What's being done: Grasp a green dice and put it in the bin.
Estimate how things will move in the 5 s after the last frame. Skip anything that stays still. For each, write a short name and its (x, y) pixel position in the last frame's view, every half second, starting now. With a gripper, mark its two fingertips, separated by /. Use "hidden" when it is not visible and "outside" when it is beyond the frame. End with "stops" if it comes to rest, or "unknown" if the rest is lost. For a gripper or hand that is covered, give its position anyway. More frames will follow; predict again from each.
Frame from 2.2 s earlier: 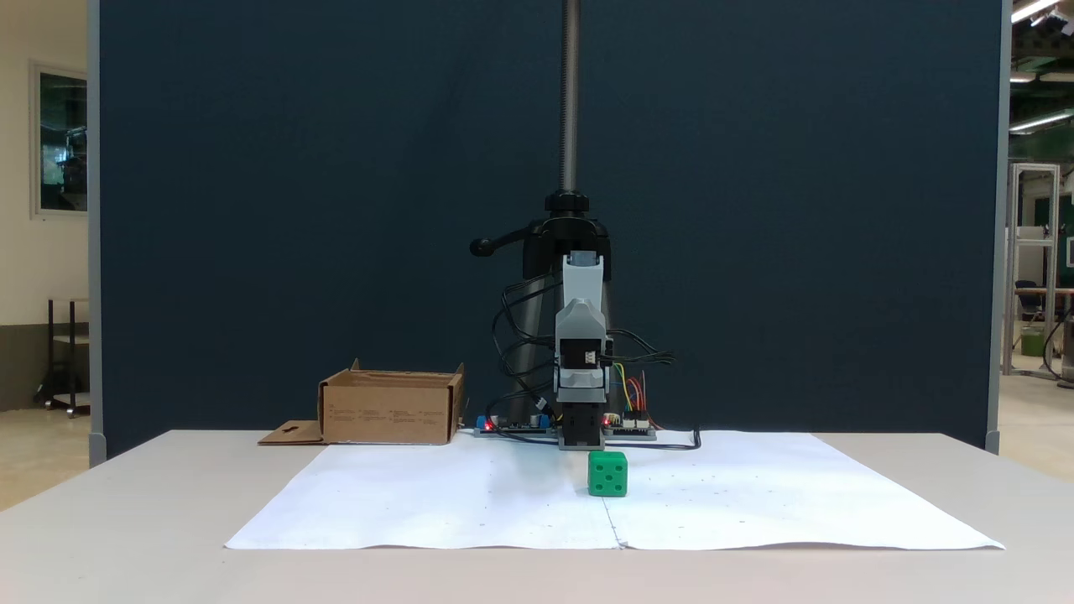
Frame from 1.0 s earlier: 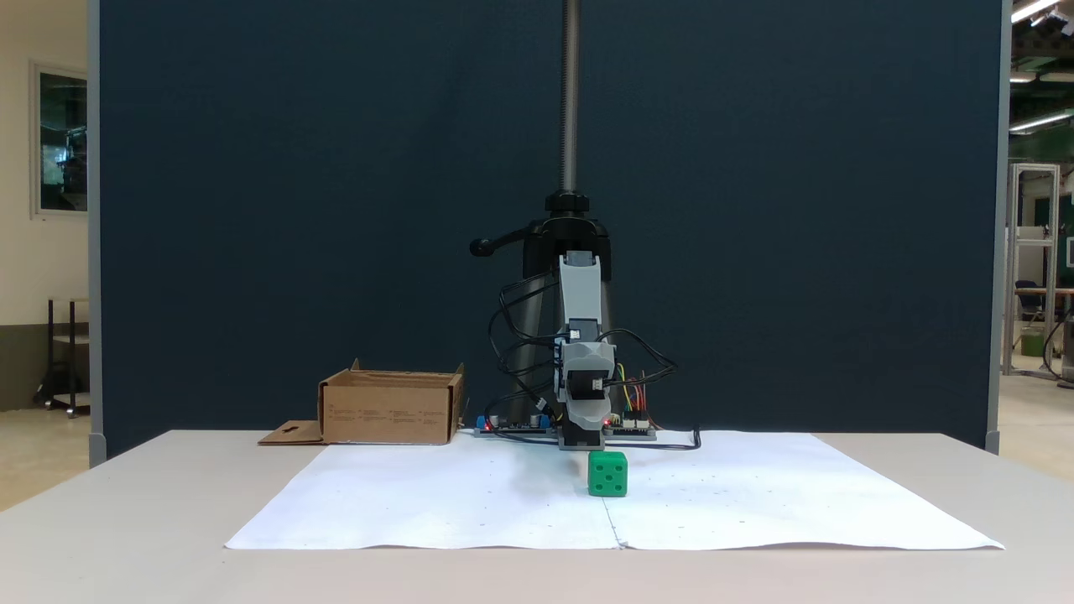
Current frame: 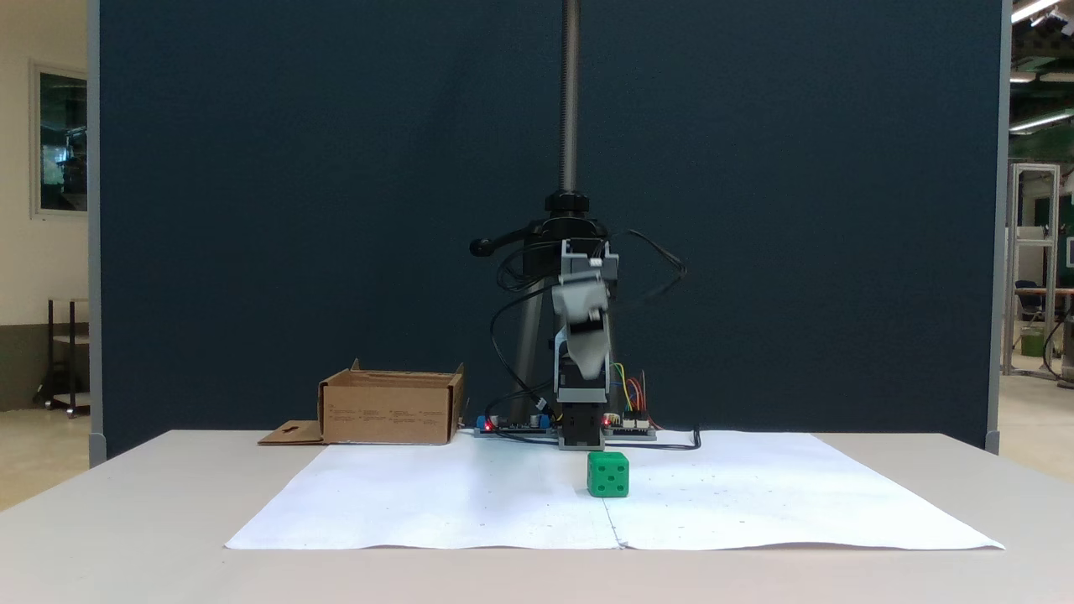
gripper: (581, 292)/(593, 339) (599, 376)/(609, 391) (623, 419)/(628, 422) (637, 433)/(629, 428) (634, 453)/(627, 443) (637, 467)/(630, 460) (635, 476)/(629, 470) (619, 478)/(615, 475) (613, 480)/(611, 476) (619, 492)/(615, 487) (624, 498)/(620, 493)

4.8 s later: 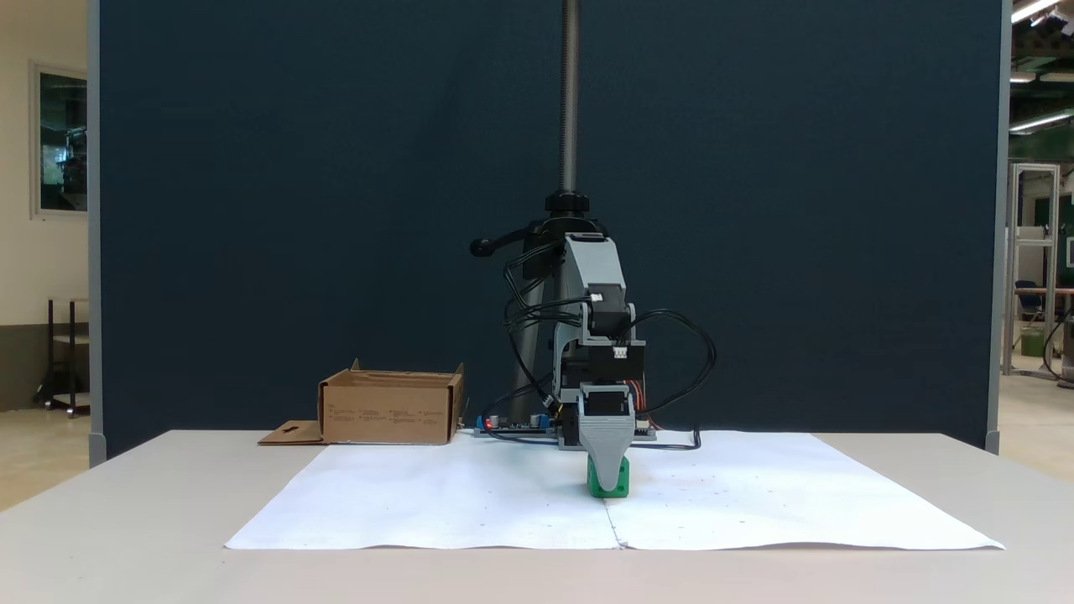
green dice: (609, 475) (609, 475) (584, 450) (559, 426) (487, 388) (416, 350) (381, 336) hidden hidden hidden hidden
gripper: (623, 497)/(618, 491) (623, 498)/(620, 494) (621, 500)/(618, 497) (548, 421)/(556, 432) (383, 286)/(399, 310) (326, 291)/(339, 310) (361, 337)/(379, 347) (357, 354)/(391, 366) (311, 300)/(346, 327) (382, 220)/(411, 267) (555, 399)/(566, 424)

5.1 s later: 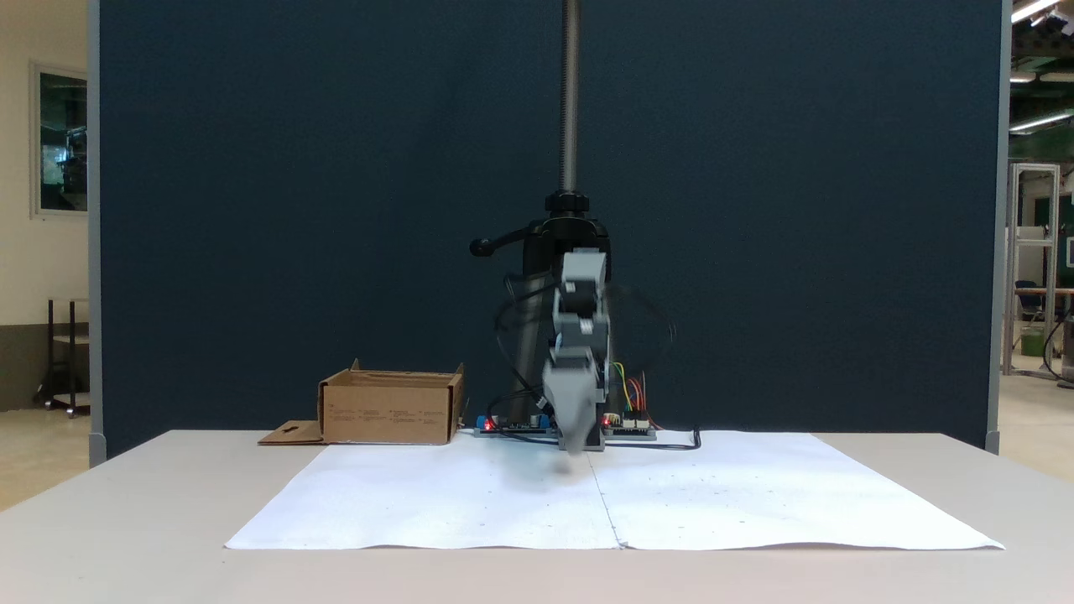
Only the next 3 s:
gripper: (575, 430)/(581, 451) (590, 420)/(593, 459) (591, 376)/(595, 425) (590, 337)/(595, 391) (590, 303)/(595, 359) stops

